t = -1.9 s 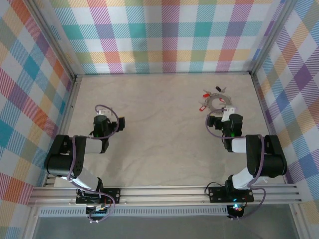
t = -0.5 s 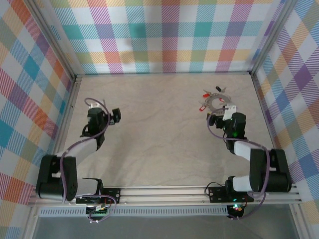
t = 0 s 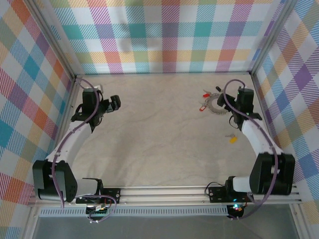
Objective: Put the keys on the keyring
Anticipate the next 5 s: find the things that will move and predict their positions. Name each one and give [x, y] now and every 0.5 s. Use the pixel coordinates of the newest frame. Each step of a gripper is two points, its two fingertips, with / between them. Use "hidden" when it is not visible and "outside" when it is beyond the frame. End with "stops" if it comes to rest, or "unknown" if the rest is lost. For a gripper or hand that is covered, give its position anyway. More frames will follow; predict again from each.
large metal keyring with tagged keys: [218, 103] [218, 103] [218, 103] [218, 103] [218, 103] [218, 103] [218, 103] [217, 104] [213, 106] [203, 113] [191, 125]
robot's left gripper: [98, 104]/[115, 99] [99, 112]/[116, 108] [98, 114]/[115, 110] [97, 115]/[114, 110] [97, 116]/[114, 112] [96, 116]/[114, 112] [96, 116]/[114, 112] [96, 116]/[114, 112] [96, 116]/[114, 112] [113, 109]/[130, 109] [150, 119]/[158, 130]
robot's right gripper: [223, 98]/[239, 105] [220, 106]/[228, 110] [221, 109]/[226, 112] [211, 103]/[215, 105] [211, 106]/[213, 108] [211, 107]/[212, 108] [211, 107]/[212, 108] [211, 108]/[211, 108] [210, 111]/[210, 111] [201, 113]/[201, 113] [189, 119]/[189, 119]

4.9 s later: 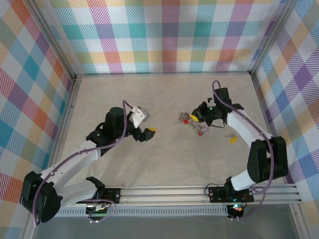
large metal keyring with tagged keys: [194, 123] [181, 131] [173, 135] [171, 134] [168, 132] [167, 132] [167, 133] [167, 134] [164, 134] stops
robot's left gripper: [146, 117]/[155, 129] [159, 120]/[165, 129] [161, 119]/[167, 128] [163, 120]/[169, 131] [165, 128]/[169, 139] [167, 130]/[169, 134] [166, 130]/[168, 136] [164, 128]/[167, 133] [164, 132]/[165, 136] [163, 135]/[165, 143] [156, 127]/[160, 135]
robot's right gripper: [191, 116]/[191, 116] [181, 121]/[182, 121] [174, 125]/[174, 125] [172, 126]/[172, 126] [170, 121]/[170, 121] [168, 123]/[168, 124] [167, 124]/[167, 124] [166, 124]/[166, 124] stops

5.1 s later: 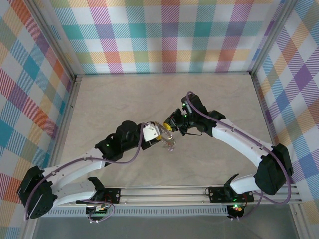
large metal keyring with tagged keys: [164, 135] [165, 136] [166, 136] [165, 133] [163, 134] [160, 136] [164, 141] [166, 145] stops
robot's left gripper: [157, 127]/[161, 135] [162, 124]/[164, 128] [163, 124]/[165, 128] [164, 124]/[164, 124] [161, 122]/[161, 122] [160, 127]/[160, 127] [161, 132]/[161, 132] [162, 134]/[162, 134] [162, 134]/[162, 134] [163, 131]/[163, 134] [161, 126]/[162, 137]
robot's right gripper: [164, 125]/[164, 125] [165, 125]/[165, 125] [165, 125]/[165, 125] [166, 123]/[166, 124] [173, 116]/[176, 120] [169, 133]/[172, 126] [168, 138]/[168, 130] [165, 136]/[165, 130] [165, 137]/[165, 131] [165, 134]/[165, 133] [167, 141]/[167, 140]

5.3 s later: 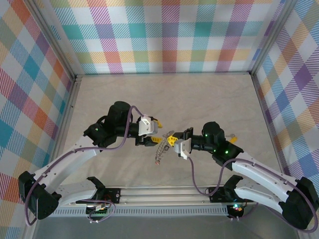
robot's left gripper: [162, 128]/[162, 139] [164, 133]/[164, 139] [164, 132]/[164, 140] [162, 135]/[161, 144] [164, 136]/[164, 142] [164, 139]/[164, 139] [161, 140]/[161, 140] [161, 139]/[161, 139] [162, 138]/[162, 138] [163, 139]/[163, 139] [157, 134]/[157, 142]

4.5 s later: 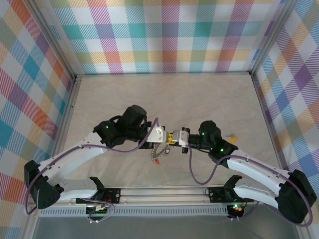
large metal keyring with tagged keys: [160, 147] [165, 146] [167, 146] [165, 146] [164, 148] [161, 146] stops
robot's left gripper: [163, 139]/[163, 139] [157, 134]/[157, 142] [161, 134]/[161, 140] [162, 135]/[162, 138] [162, 136]/[162, 138] [162, 137]/[162, 137] [158, 137]/[158, 137] [157, 138]/[157, 138] [157, 138]/[157, 138] [158, 138]/[158, 138] [156, 134]/[156, 141]

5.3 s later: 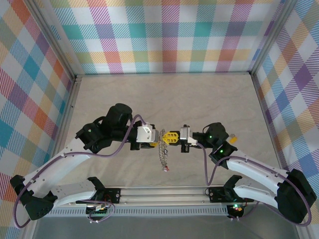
robot's left gripper: [158, 135]/[158, 142] [161, 134]/[160, 140] [161, 138]/[161, 139] stops

